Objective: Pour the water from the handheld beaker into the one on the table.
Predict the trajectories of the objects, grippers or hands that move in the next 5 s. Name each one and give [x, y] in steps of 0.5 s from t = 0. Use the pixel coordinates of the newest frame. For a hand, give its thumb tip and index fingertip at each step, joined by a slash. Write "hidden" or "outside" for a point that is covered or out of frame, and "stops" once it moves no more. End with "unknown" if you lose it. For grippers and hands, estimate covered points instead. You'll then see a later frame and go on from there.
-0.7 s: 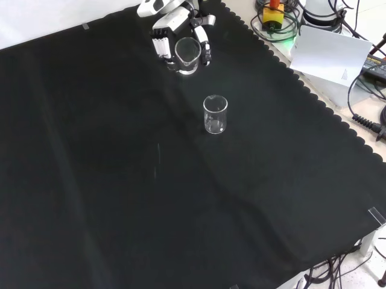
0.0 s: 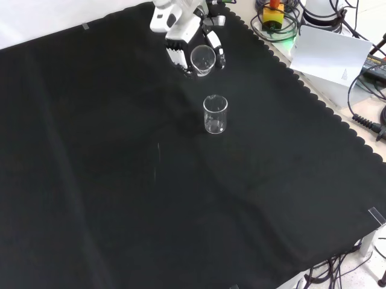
clear glass beaker: [203, 60] [206, 69] [210, 76] [212, 78] [213, 80] [213, 81] [214, 81] [215, 82] stops
white robot hand: [221, 66]/[191, 75] [225, 72]/[195, 82] [228, 77]/[198, 88] [230, 79]/[200, 91] [231, 80]/[201, 94] [231, 80]/[201, 95] [232, 80]/[202, 95] [234, 81]/[203, 95] stops

